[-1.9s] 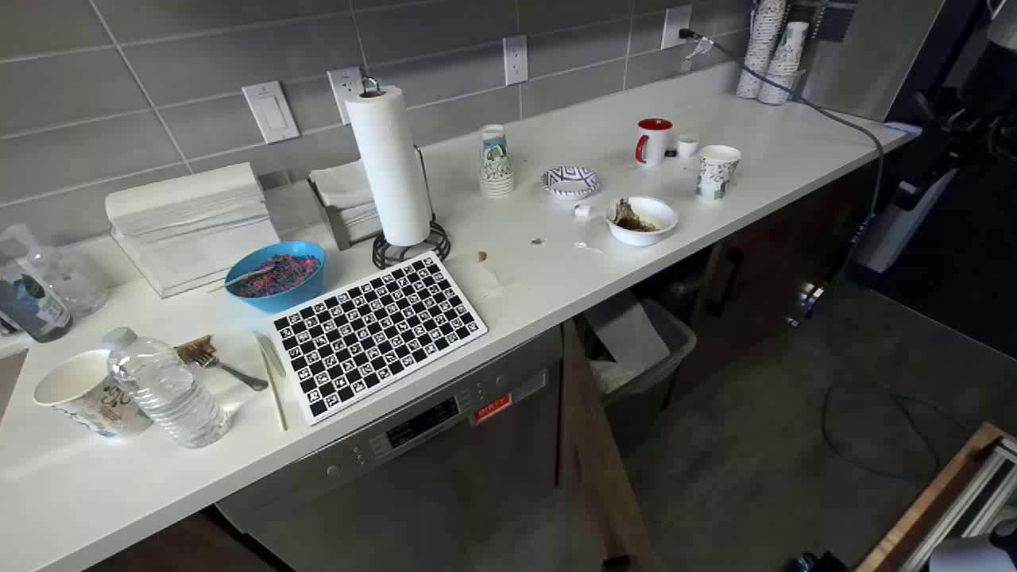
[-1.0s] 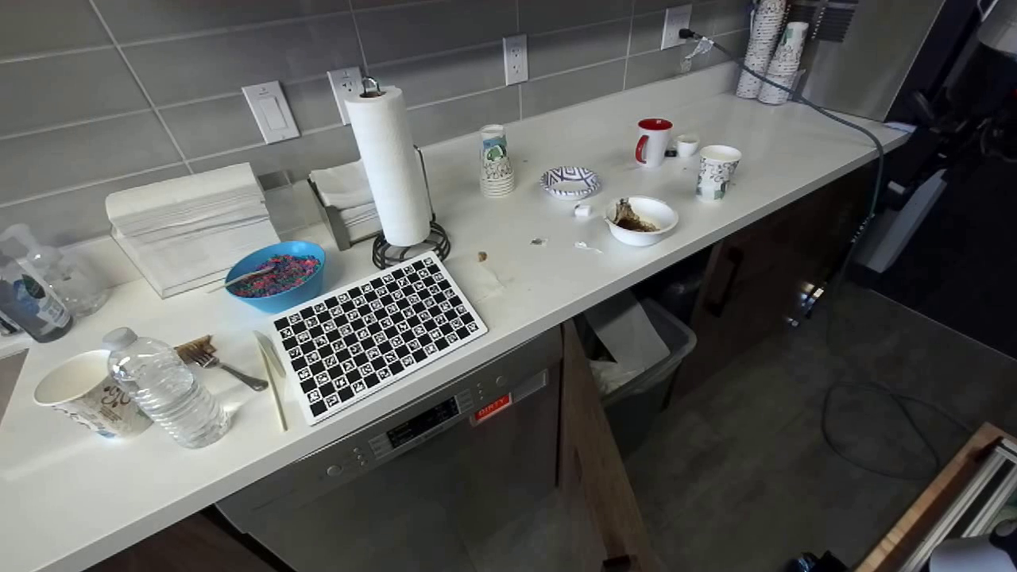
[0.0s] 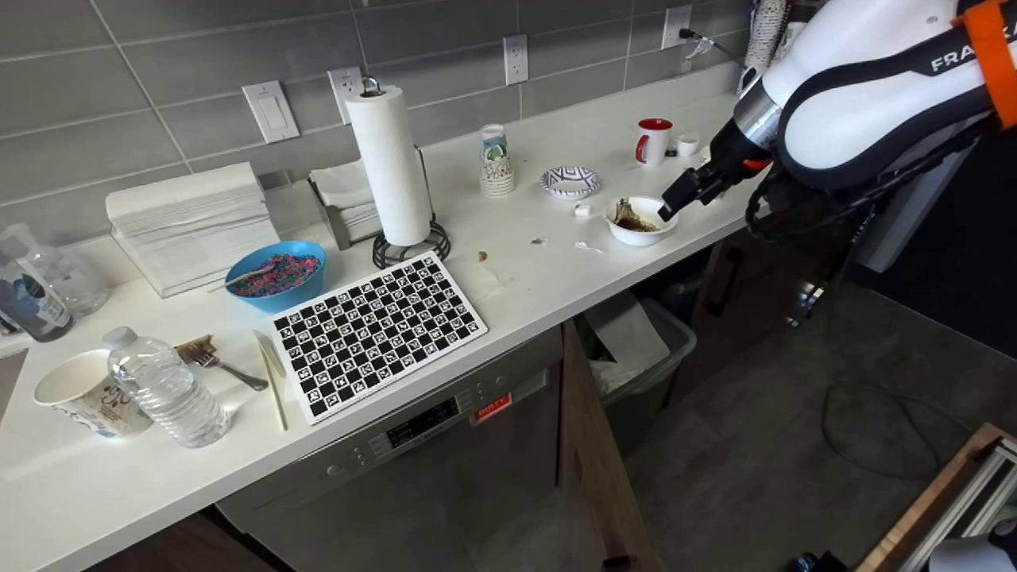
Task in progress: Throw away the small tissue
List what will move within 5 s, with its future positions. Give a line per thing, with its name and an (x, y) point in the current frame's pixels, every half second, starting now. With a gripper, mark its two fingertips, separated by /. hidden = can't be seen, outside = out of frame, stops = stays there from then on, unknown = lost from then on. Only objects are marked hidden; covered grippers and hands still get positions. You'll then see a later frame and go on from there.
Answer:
gripper: (699, 201)/(664, 217) (703, 192)/(667, 208) (708, 185)/(671, 199) (675, 188)/(642, 206) (628, 202)/(603, 226) (604, 213)/(582, 237) (599, 215)/(578, 241) (591, 226)/(573, 253) (589, 226)/(571, 251) (589, 230)/(571, 255) (580, 238)/(571, 251)

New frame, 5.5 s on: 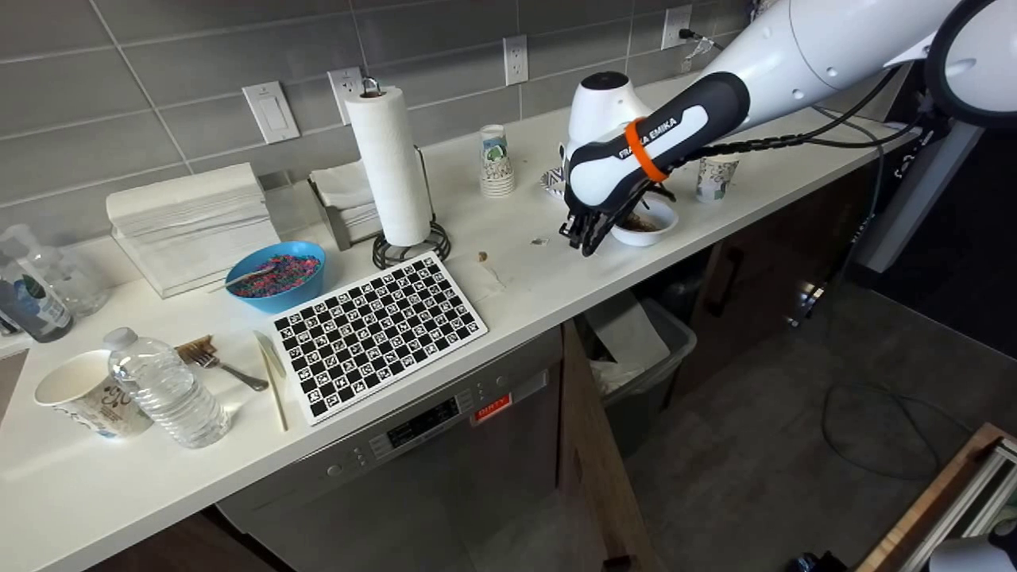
small white tissue: (588, 246) (585, 245) (591, 241) (613, 259) (635, 277) (655, 296) (657, 326) (660, 348) (660, 353) (654, 359) (644, 371)
gripper: (575, 245)/(574, 245) (573, 242)/(572, 242) (580, 237)/(580, 237) (615, 260)/(615, 260) (652, 283)/(652, 283) (638, 285)/(638, 286) (645, 322)/(645, 322) (645, 339)/(645, 339) (646, 345)/(646, 345) (645, 352)/(645, 352) (634, 368)/(634, 368)

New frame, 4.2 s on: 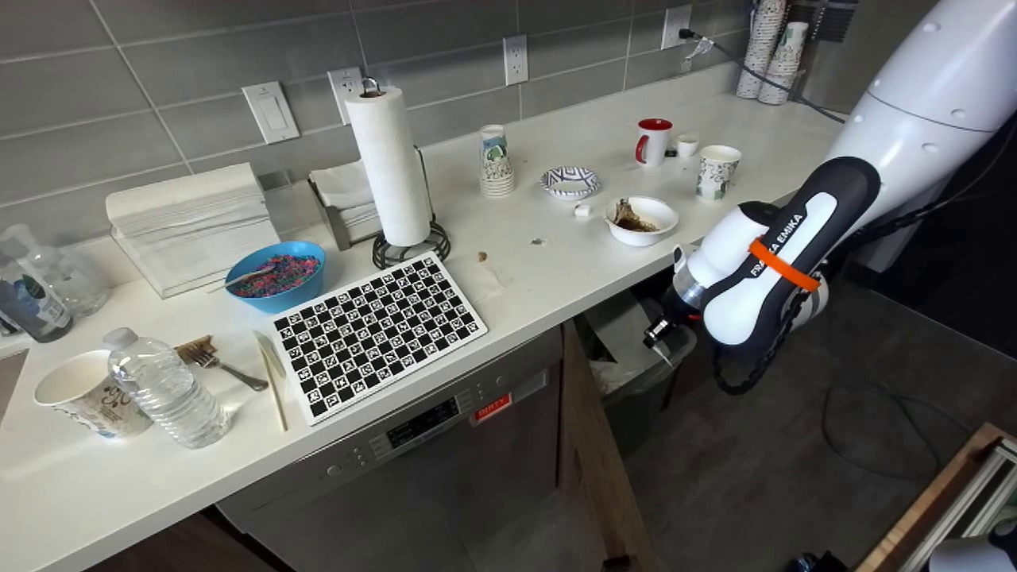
small white tissue: (659, 353) (650, 364) (640, 375) (624, 370) (610, 357) (606, 353) hidden hidden hidden hidden hidden
gripper: (646, 344)/(646, 344) (641, 362)/(641, 362) (629, 368)/(629, 368) (615, 363)/(615, 363) (606, 356)/(605, 357) (599, 350)/(598, 350) (604, 346)/(591, 349) (617, 353)/(592, 363) (650, 371)/(625, 386) (684, 368)/(653, 386) (711, 350)/(675, 371)

